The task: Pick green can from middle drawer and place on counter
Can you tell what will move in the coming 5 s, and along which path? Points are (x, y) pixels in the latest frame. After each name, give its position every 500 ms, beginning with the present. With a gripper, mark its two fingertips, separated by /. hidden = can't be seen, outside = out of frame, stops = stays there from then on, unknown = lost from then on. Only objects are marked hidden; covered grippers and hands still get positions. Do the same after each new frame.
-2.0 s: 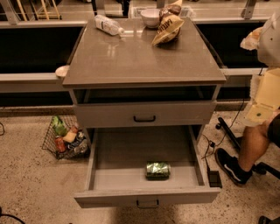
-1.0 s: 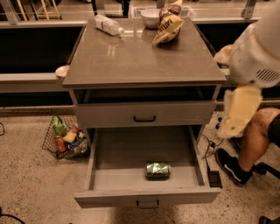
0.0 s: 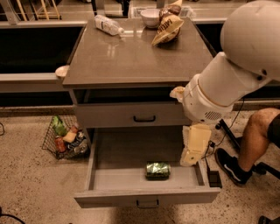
robot gripper: (171, 94)/(185, 164) (170, 101)/(185, 166) (171, 111)/(188, 169) (171, 118)/(188, 171) (166, 127)/(182, 175) (166, 132)/(182, 177) (165, 137)/(182, 179) (162, 141)/(177, 180) (161, 142)/(174, 180) (159, 142)/(171, 180) (159, 144)/(169, 181)

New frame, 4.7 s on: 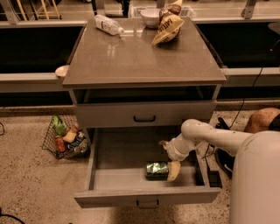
green can: (158, 170) (158, 170) (158, 170) (158, 170) (156, 169) (154, 166) (154, 161) (155, 158) (158, 155) (159, 150) (164, 138)
robot gripper: (159, 143)/(170, 180) (159, 145)/(168, 181) (157, 147)/(167, 182) (156, 156)/(162, 179) (155, 159)/(159, 177) (153, 157)/(158, 175) (153, 153)/(159, 171) (154, 149)/(161, 168) (157, 145)/(167, 165) (158, 139)/(167, 160) (163, 126)/(173, 148)

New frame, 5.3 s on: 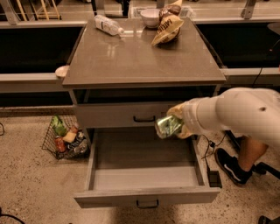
green can: (170, 126) (171, 112) (165, 97) (159, 78) (158, 68) (158, 59) (158, 46) (157, 45) (155, 44) (155, 41) (154, 41)
robot gripper: (168, 114)/(179, 137) (169, 99)/(182, 123) (163, 83)/(175, 108) (157, 64)/(167, 90) (156, 56)/(166, 81) (156, 47)/(164, 71) (156, 36)/(163, 58) (155, 36)/(161, 57) (155, 35)/(158, 56) (156, 33)/(156, 52) (156, 33)/(154, 52)

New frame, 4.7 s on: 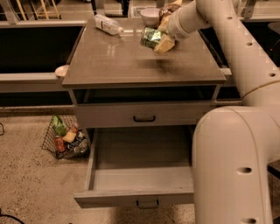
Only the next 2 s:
robot gripper: (157, 32)/(155, 51) (156, 34)/(153, 53) (154, 36)/(150, 54) stops

